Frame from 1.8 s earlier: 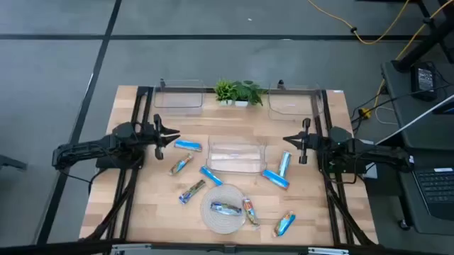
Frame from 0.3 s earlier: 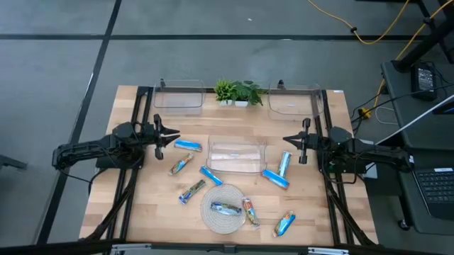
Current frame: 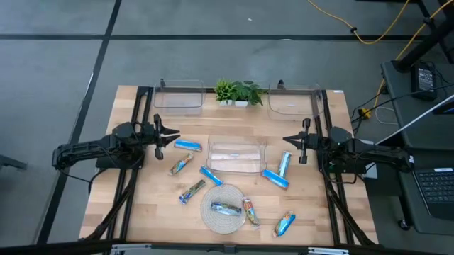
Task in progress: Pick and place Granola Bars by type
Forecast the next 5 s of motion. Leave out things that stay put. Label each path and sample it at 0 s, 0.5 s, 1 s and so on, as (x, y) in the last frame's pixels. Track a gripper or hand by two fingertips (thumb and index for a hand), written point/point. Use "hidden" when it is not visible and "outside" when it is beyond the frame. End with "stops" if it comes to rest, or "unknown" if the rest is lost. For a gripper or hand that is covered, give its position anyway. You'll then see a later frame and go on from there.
robot's right gripper: (283, 138)/(283, 138) (283, 138)/(283, 138) (283, 138)/(283, 138) (283, 138)/(283, 138) (283, 138)/(283, 138) (284, 136)/(284, 135) (283, 136)/(283, 136) (284, 140)/(284, 139) (284, 140)/(284, 140) (285, 145)/(284, 144) (286, 149)/(284, 141)

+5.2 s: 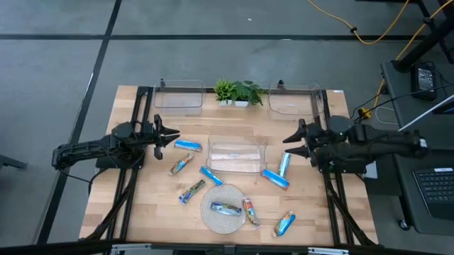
light blue and white granola bar: (284, 164) (284, 164) (284, 164) (284, 164) (285, 165) (284, 167) (279, 170) (280, 168) (280, 168) (277, 159) (276, 155)
robot's right gripper: (284, 152)/(282, 143) (291, 156)/(290, 147) (290, 160)/(288, 151) (284, 160)/(286, 147) (282, 156)/(288, 145) (290, 166)/(298, 158) (280, 165)/(287, 157) (282, 162)/(284, 160) (281, 161)/(281, 161) (280, 152)/(280, 152) (280, 150)/(280, 150)

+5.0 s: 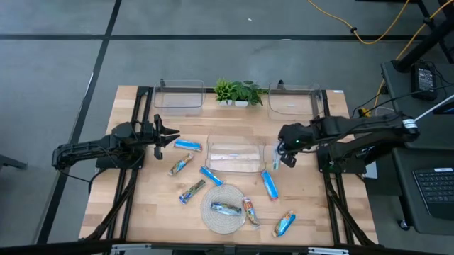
light blue and white granola bar: (276, 155) (266, 171) (270, 181) (272, 184) (273, 186) (276, 164) (279, 134) (282, 105) (286, 97) (291, 92) (294, 92)
robot's right gripper: (280, 150)/(280, 150) (267, 164)/(267, 164) (267, 172)/(267, 172) (273, 181)/(273, 181) (273, 181)/(272, 181) (272, 181)/(272, 181) (257, 147)/(257, 147) (287, 99)/(287, 99) (301, 86)/(301, 86) (294, 88)/(294, 88) (290, 88)/(290, 88)

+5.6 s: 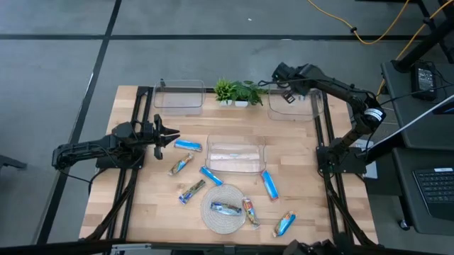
light blue and white granola bar: (299, 93) hidden (289, 94) (287, 96) (288, 99) (286, 103) hidden hidden (286, 104) stops
robot's right gripper: (305, 85)/(305, 85) (308, 79)/(308, 79) (299, 81)/(299, 81) (297, 84)/(297, 83) (295, 84)/(297, 81) (291, 83)/(294, 79) (284, 89)/(288, 86) (269, 99)/(273, 95) (262, 112)/(265, 106) (262, 119)/(264, 114) (259, 128)/(261, 122)

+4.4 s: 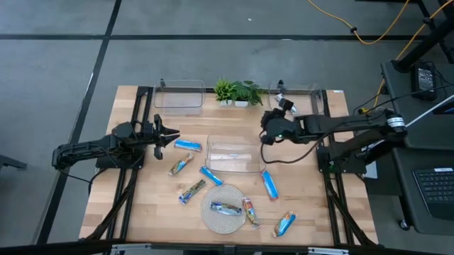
robot's right gripper: (263, 117)/(266, 112) (259, 126)/(261, 121) (259, 138)/(260, 132) (266, 162)/(268, 157) (269, 165)/(271, 160) (271, 185)/(273, 180) (273, 189)/(275, 184) (270, 193)/(277, 184) (270, 195)/(278, 185) (270, 195)/(273, 191) (274, 201)/(275, 199)

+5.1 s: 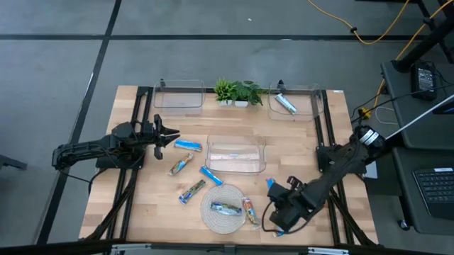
bright blue granola bar: (275, 193) (272, 194) (252, 173) (242, 157) (239, 154) (240, 153) (240, 154) stops
dark blue box: hidden hidden hidden hidden hidden hidden hidden hidden hidden (37, 103) (54, 24)
hand on the right: outside outside outside outside outside outside outside outside outside (40, 117)/(57, 123) (55, 29)/(64, 34)
robot's right gripper: (276, 201)/(277, 200) (274, 203)/(274, 201) (255, 181)/(255, 179) (247, 165)/(247, 163) (245, 162)/(245, 160) (244, 161)/(244, 159) (244, 157)/(244, 156) (244, 157)/(244, 155) (243, 159)/(244, 151) (251, 186)/(250, 176) (273, 230)/(270, 218)

